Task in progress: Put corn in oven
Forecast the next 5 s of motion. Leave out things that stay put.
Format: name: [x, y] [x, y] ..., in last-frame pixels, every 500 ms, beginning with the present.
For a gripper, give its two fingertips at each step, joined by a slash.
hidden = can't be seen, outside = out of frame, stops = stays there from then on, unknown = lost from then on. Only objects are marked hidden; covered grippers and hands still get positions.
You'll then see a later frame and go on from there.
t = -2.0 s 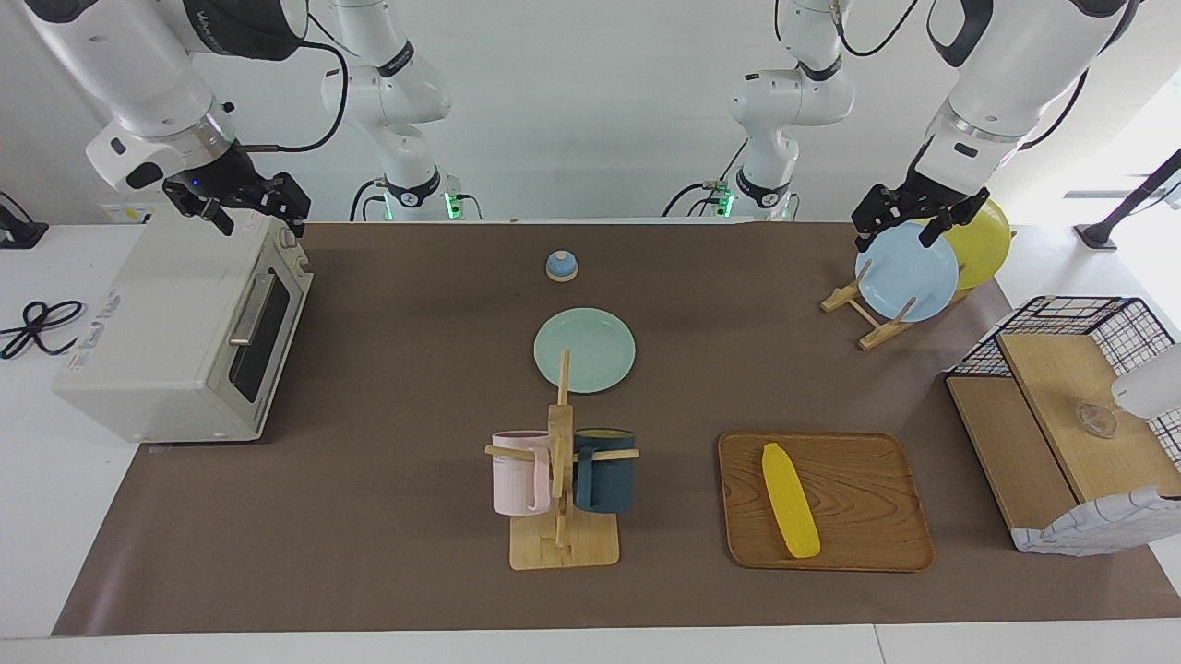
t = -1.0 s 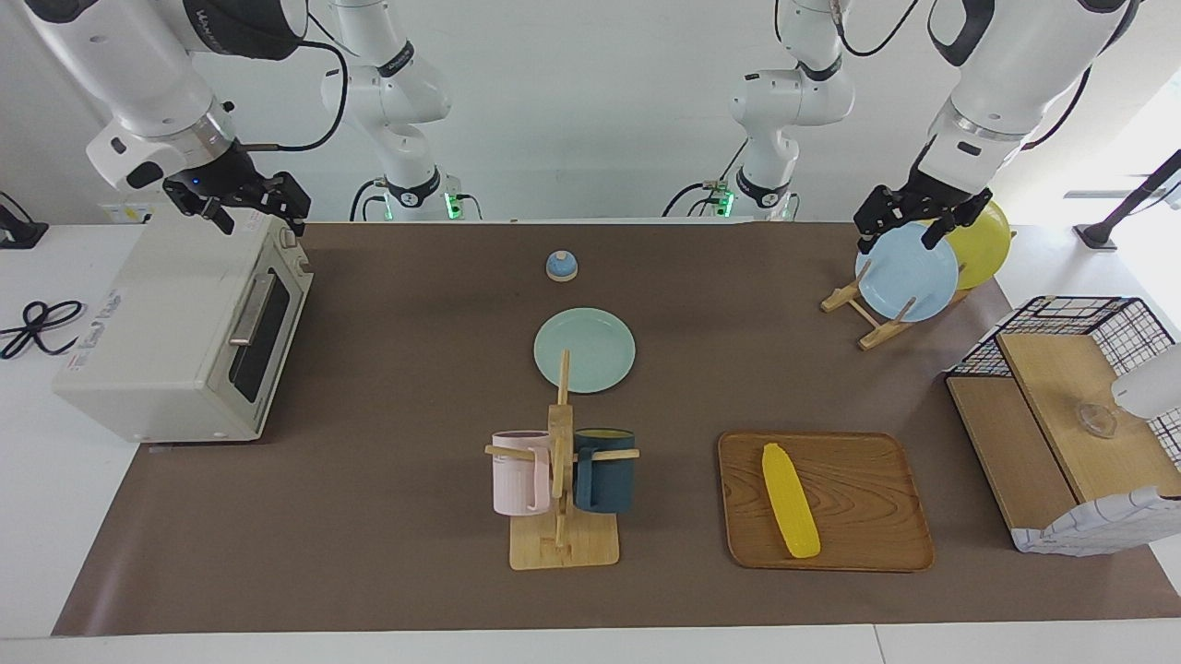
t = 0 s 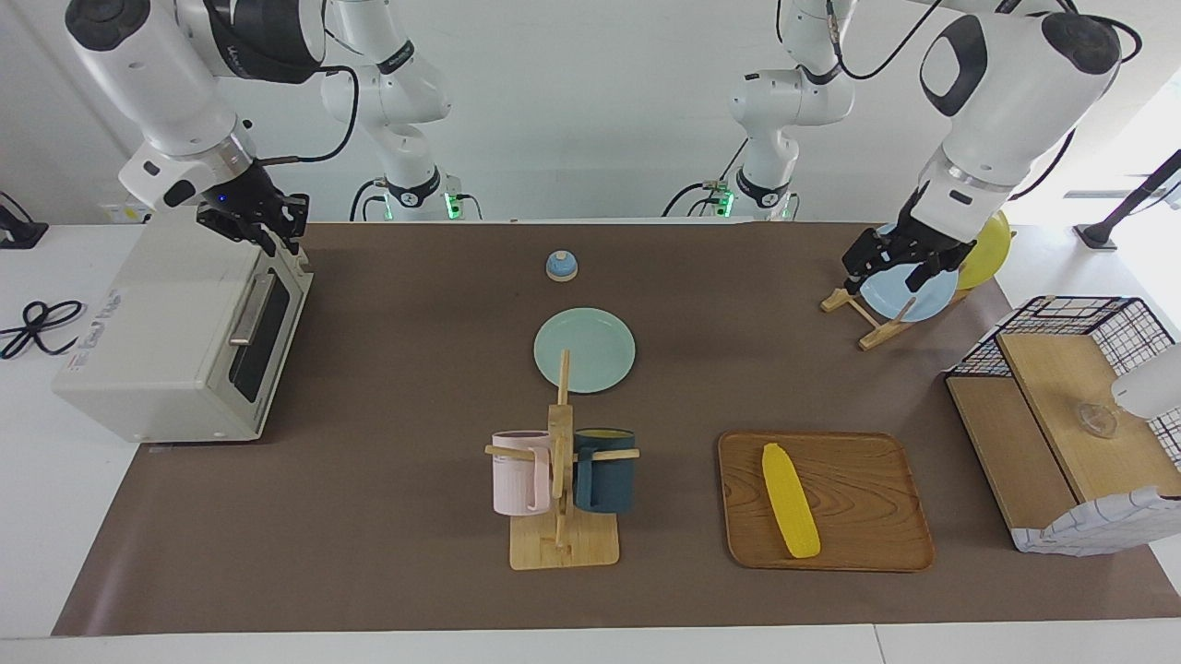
yellow corn: [790, 500] [790, 500] [790, 500] [790, 500] [790, 500] [791, 500] [794, 500] [790, 471] [751, 389] [687, 340] [605, 334]
oven door with glass window: [264, 330] [264, 330] [264, 330] [264, 330] [264, 330] [264, 330] [269, 331] [282, 335] [294, 341] [303, 347] [312, 354]
robot's left gripper: [855, 288]/[912, 285] [819, 378]/[874, 375] [792, 469]/[846, 465] [786, 499]/[839, 494] [777, 515]/[830, 511] [779, 516]/[828, 513] [784, 519]/[815, 517] [790, 503]/[821, 501] [729, 395]/[760, 393] [636, 345]/[666, 344] [592, 344]/[621, 347]
robot's right gripper: [272, 251]/[294, 250] [280, 266]/[281, 266] [257, 279]/[258, 279] [247, 295]/[247, 295] [250, 298]/[250, 298] [250, 298]/[251, 298] [270, 301]/[271, 301] [306, 314]/[306, 314] [330, 329]/[330, 329] [351, 353]/[351, 353] [363, 361]/[363, 361]

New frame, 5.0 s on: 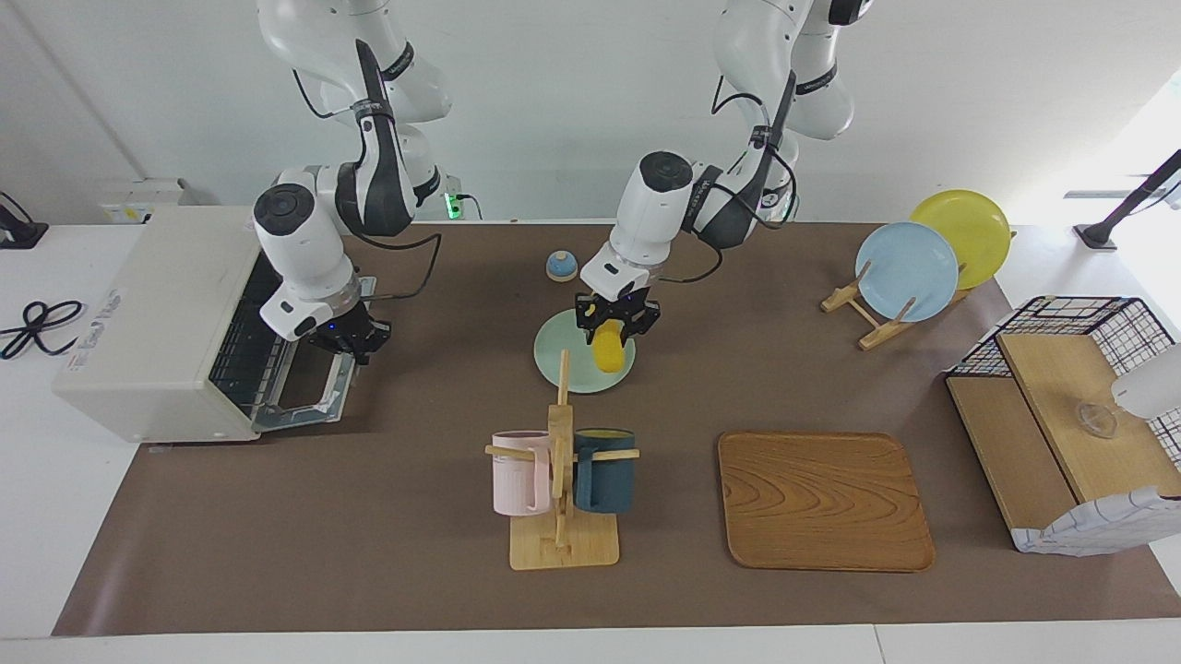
robot's left gripper: [592, 344]/[621, 346] [577, 363]/[605, 366] [571, 361]/[606, 364] [582, 352]/[631, 355] [661, 325]/[713, 324] [806, 288]/[863, 284] [848, 246]/[908, 243] stops
robot's right gripper: [363, 361]/[363, 361] [370, 364]/[370, 364] [376, 372]/[377, 372] [385, 370]/[385, 369] [423, 357]/[431, 357] [459, 308]/[500, 305] [540, 269]/[586, 265] [649, 301]/[695, 302] [632, 332]/[665, 330] [621, 335]/[643, 333] [623, 335]/[627, 335]

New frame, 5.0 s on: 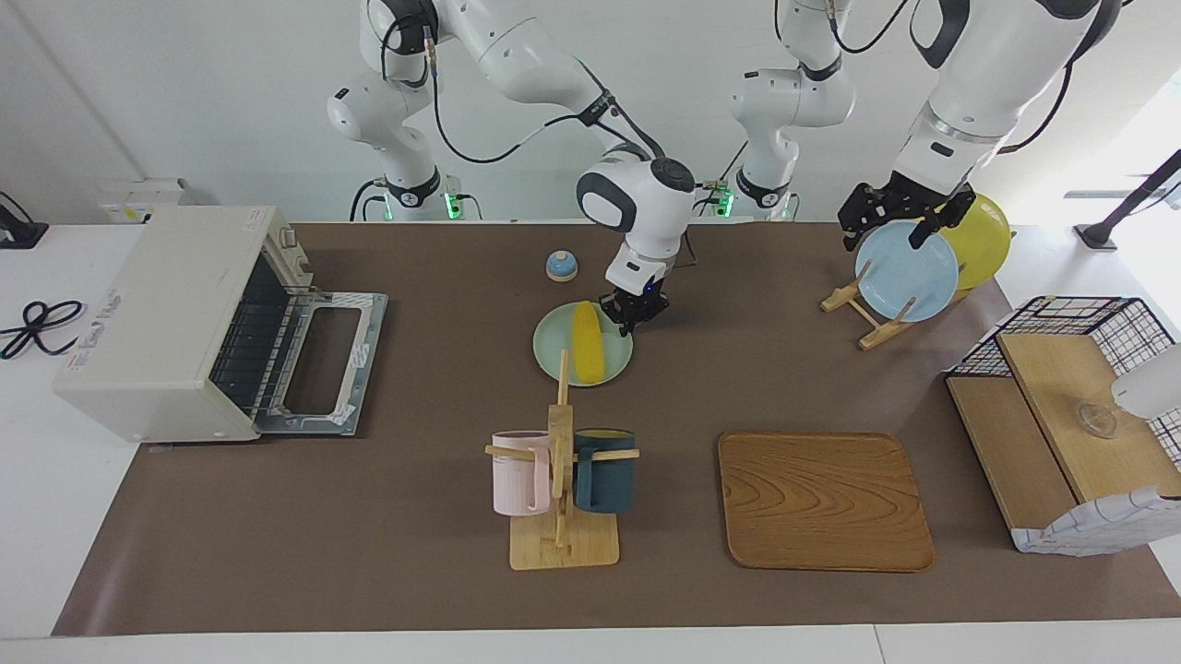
yellow corn: [587, 343] [572, 339] [540, 332] [453, 336] [387, 340] [333, 344] [291, 348] [274, 347] [262, 345] stops
light green plate: [583, 343] [568, 339] [538, 332] [452, 336] [386, 340] [331, 344] [292, 348] [275, 347] [264, 345] stops
robot's right gripper: [623, 335]/[627, 335] [606, 334]/[608, 334] [583, 332]/[584, 332] [499, 338]/[501, 338] [431, 327]/[433, 327] [376, 333]/[378, 332] [343, 338]/[345, 338] [329, 335]/[330, 334] [316, 333]/[318, 333] [297, 331]/[318, 330] [285, 331]/[333, 327]

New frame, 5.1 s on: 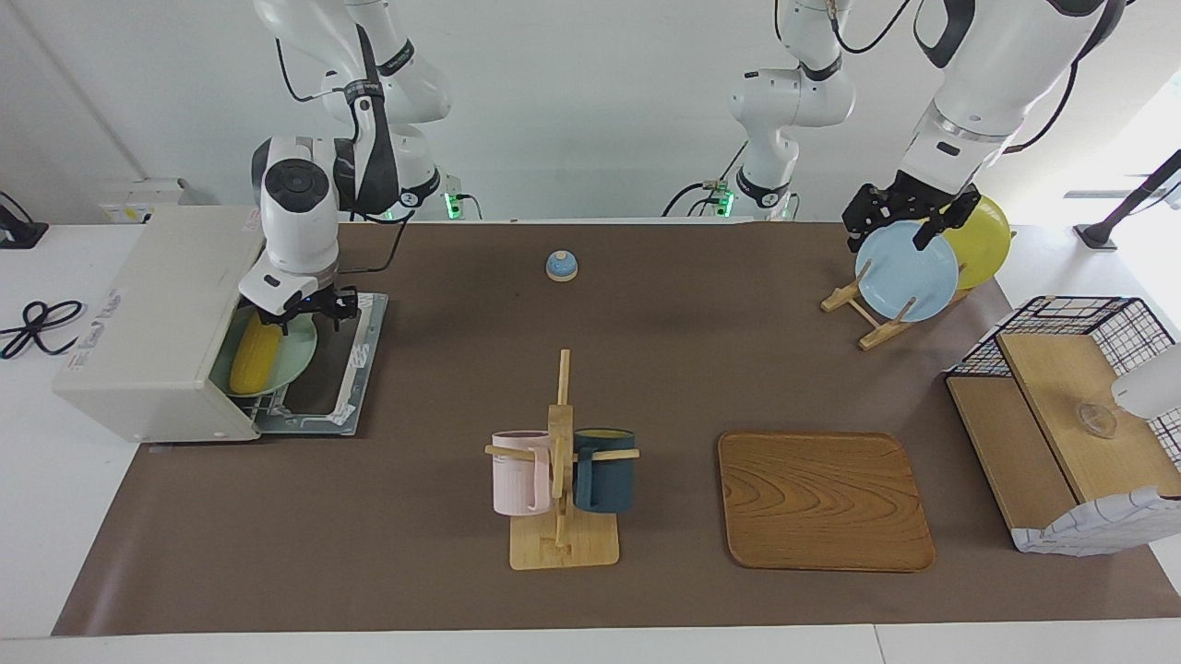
yellow corn: [258, 349] [258, 349] [258, 349] [258, 349] [258, 349] [258, 349] [252, 346] [240, 344] [229, 343] hidden hidden
light green plate: [262, 349] [262, 349] [262, 349] [262, 349] [262, 349] [262, 349] [256, 346] [244, 344] [231, 343] hidden hidden
oven door with glass window: [323, 363] [323, 363] [323, 363] [323, 363] [323, 363] [323, 363] [318, 359] [306, 349] [285, 337] [267, 330] [264, 330]
robot's right gripper: [287, 332]/[334, 328] [362, 333]/[373, 331] [395, 332]/[396, 332] [400, 332]/[401, 332] [392, 335]/[393, 335] [387, 331]/[387, 331] [381, 324]/[382, 324] [356, 304]/[357, 304] [312, 283]/[312, 283] [269, 275]/[270, 275] [260, 263]/[260, 263]

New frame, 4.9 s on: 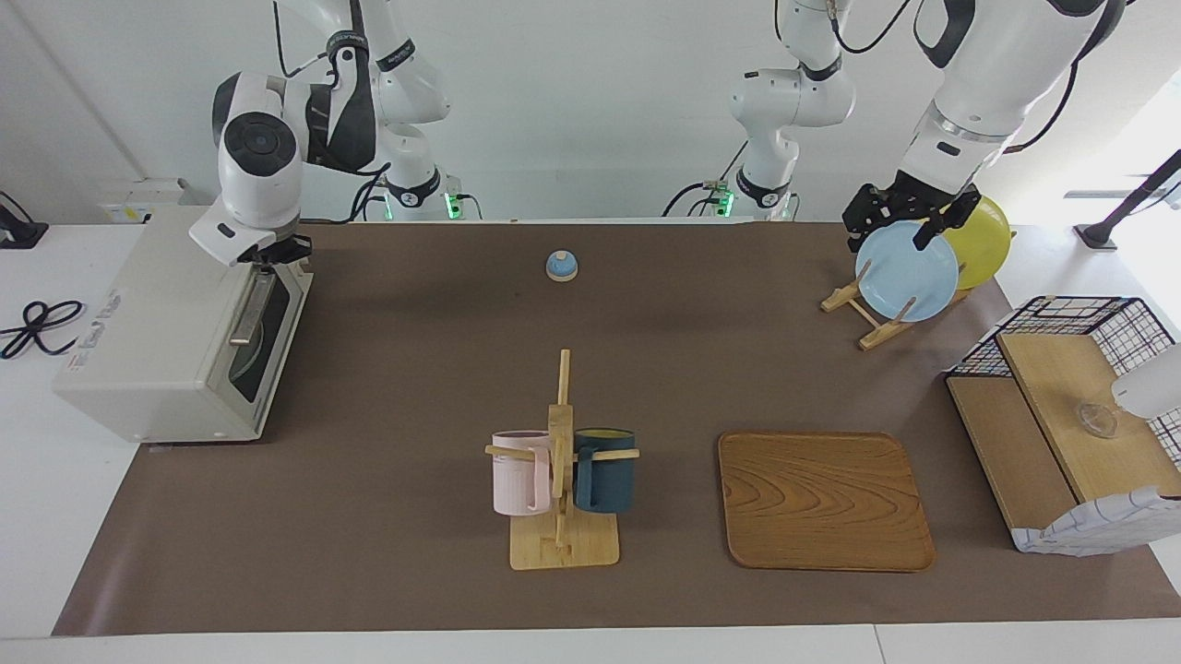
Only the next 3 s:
robot's right gripper: [263, 267]/[264, 267] [257, 262]/[257, 262] [256, 240]/[257, 240] [254, 213]/[300, 211] [242, 216]/[310, 210] [244, 224]/[313, 221] [240, 226]/[310, 223]

